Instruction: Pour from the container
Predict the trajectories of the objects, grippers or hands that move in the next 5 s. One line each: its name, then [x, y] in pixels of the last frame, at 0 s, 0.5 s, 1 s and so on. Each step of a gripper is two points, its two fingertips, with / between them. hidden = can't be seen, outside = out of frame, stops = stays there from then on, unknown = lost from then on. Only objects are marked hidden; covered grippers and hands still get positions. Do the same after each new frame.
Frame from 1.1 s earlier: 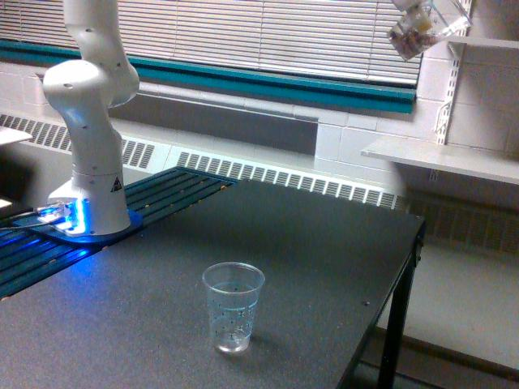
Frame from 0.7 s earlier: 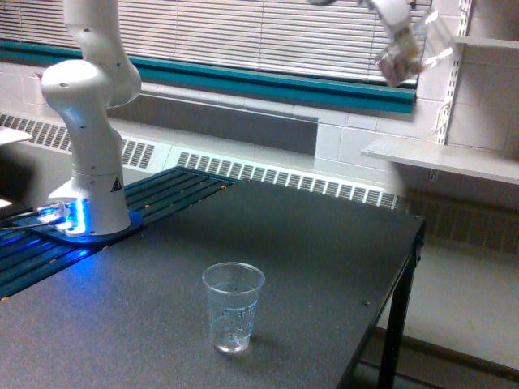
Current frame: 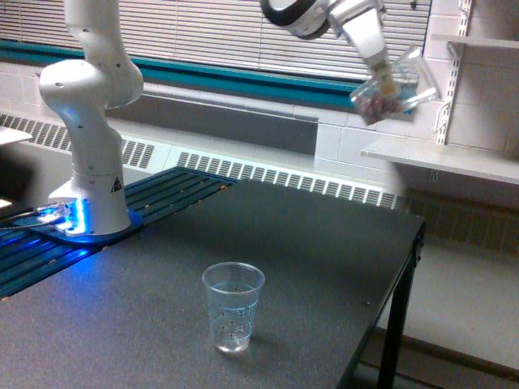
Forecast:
clear plastic cup: [395, 88] [339, 129] [272, 170] [218, 201] [193, 215] [185, 221] [178, 223] [174, 224] [173, 226] [176, 224] [175, 222]
red and white wrapped candies: [375, 106] [319, 149] [248, 188] [196, 215] [175, 227] [167, 231] [161, 231] [159, 231] [165, 235] [183, 252] [230, 313]
white robot gripper: [390, 95]/[392, 82] [331, 137]/[338, 123] [260, 177]/[271, 164] [205, 207]/[219, 195] [181, 221]/[195, 209] [175, 225]/[187, 214] [170, 226]/[180, 216] [166, 226]/[176, 216] [168, 227]/[175, 217] [171, 225]/[177, 214] [171, 222]/[177, 212]

